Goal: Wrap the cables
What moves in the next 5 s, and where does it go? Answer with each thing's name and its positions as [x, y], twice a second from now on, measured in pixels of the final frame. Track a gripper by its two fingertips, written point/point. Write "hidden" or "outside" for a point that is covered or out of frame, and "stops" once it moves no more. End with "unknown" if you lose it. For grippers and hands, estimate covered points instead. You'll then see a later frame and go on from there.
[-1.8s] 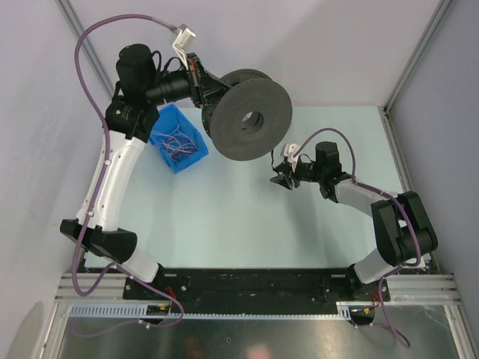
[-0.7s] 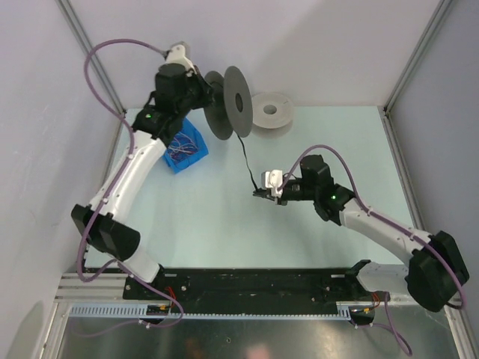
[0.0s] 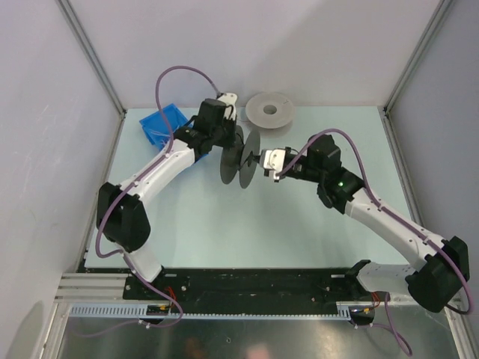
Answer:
dark grey spool: [240, 157] [246, 170] [247, 148] [252, 128] [256, 134] [254, 136] [250, 144] [246, 145] [245, 141] stops
black cable: [247, 159] [265, 143] hidden hidden hidden hidden hidden hidden [290, 152] stops
robot's left gripper: [234, 138]/[234, 138] [245, 151]/[245, 151] [242, 124]/[242, 124] [240, 107]/[240, 106] [241, 125]/[241, 125] [244, 116]/[244, 116] [243, 119]/[243, 119] [242, 118]/[242, 118] stops
robot's right gripper: [252, 156]/[252, 156] [272, 131]/[272, 131] [280, 142]/[280, 142] [279, 132]/[279, 132] [273, 142]/[273, 142] [274, 145]/[274, 145] [282, 152]/[282, 152] [284, 163]/[285, 160] [289, 167]/[292, 159] [297, 173]/[305, 155] [290, 159]/[294, 152]

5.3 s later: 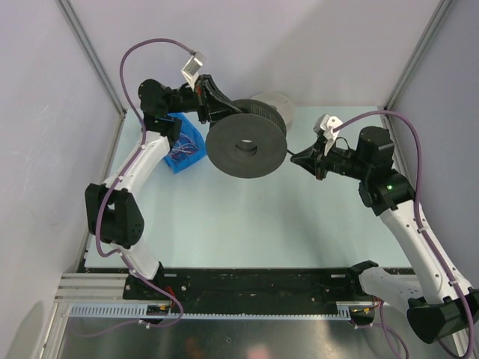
dark grey spool: [246, 138] [260, 119] [265, 124] [267, 135] [269, 150] [270, 155] [268, 148] [271, 146] [274, 150] [277, 151] [278, 153]
robot's left gripper: [243, 112]/[243, 112] [247, 98]/[247, 98] [250, 112]/[250, 112] [250, 132]/[250, 132] [254, 149]/[254, 149] [257, 159]/[257, 159] [254, 149]/[254, 149] [256, 149]/[256, 149] [257, 161]/[263, 154] [255, 179]/[264, 169] [250, 183]/[262, 172]
robot's right gripper: [292, 157]/[292, 157] [279, 148]/[279, 148] [272, 138]/[272, 138] [278, 149]/[278, 149] [285, 164]/[285, 164] [288, 171]/[288, 171] [283, 153]/[283, 153] [282, 154]/[282, 154] [289, 159]/[289, 159] [291, 167]/[291, 167] [292, 168]/[294, 170]

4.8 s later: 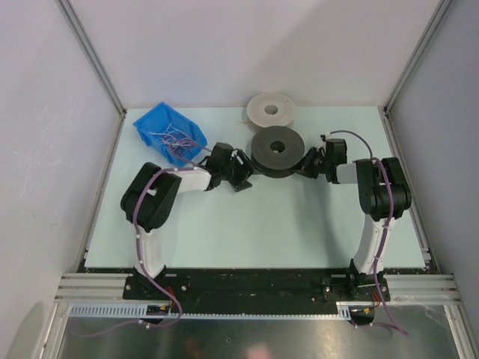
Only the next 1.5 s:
robot's left gripper: [252, 184]/[263, 173] [245, 176]/[259, 165] [225, 148]/[244, 146] [188, 135]/[211, 142]
robot's right gripper: [291, 169]/[292, 169] [300, 175]/[304, 177] [313, 162]/[332, 164] [323, 157]/[345, 154]

